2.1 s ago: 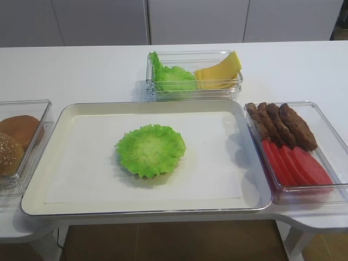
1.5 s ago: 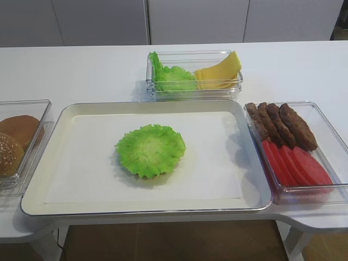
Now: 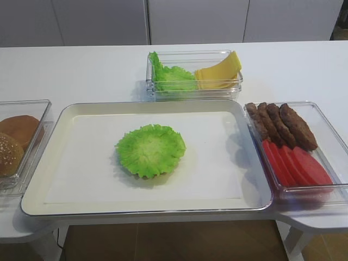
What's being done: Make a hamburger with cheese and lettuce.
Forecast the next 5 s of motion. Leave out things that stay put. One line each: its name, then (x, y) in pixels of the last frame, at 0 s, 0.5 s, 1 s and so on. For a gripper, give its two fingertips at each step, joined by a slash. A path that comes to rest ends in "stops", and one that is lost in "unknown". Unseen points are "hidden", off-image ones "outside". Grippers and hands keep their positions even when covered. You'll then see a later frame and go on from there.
black robot gripper: outside outside outside (268, 132)/(279, 127) (264, 151)/(275, 144) (262, 159)/(273, 152) (262, 157)/(273, 152) (262, 157)/(273, 151) (263, 155)/(272, 150) (265, 150)/(273, 146) (268, 146)/(273, 143)

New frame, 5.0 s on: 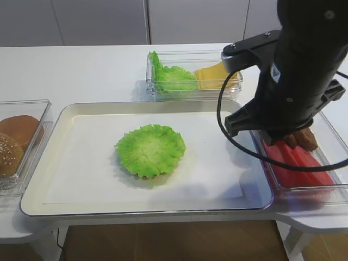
red tomato slice: (279, 159) (272, 110) (249, 79) (184, 111) (169, 123) (165, 128) (164, 130) (162, 134) (157, 140) (153, 147) (153, 147)
black robot gripper: (268, 145)/(273, 142) (264, 93)/(270, 91) (239, 61)/(245, 59) (168, 99)/(174, 96) (153, 113)/(158, 109) (150, 120)/(155, 116) (147, 124)/(153, 118) (143, 130)/(155, 119) (136, 138)/(159, 119) (131, 138)/(158, 118) (180, 94)/(210, 86)

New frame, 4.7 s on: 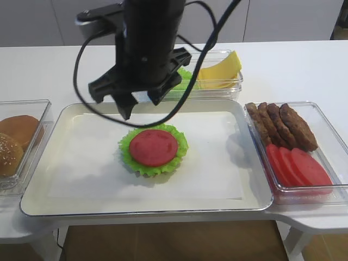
black robot gripper: (126, 119)/(156, 105) (223, 74)/(253, 71) (301, 81)/(324, 80) outside outside outside outside outside outside outside outside

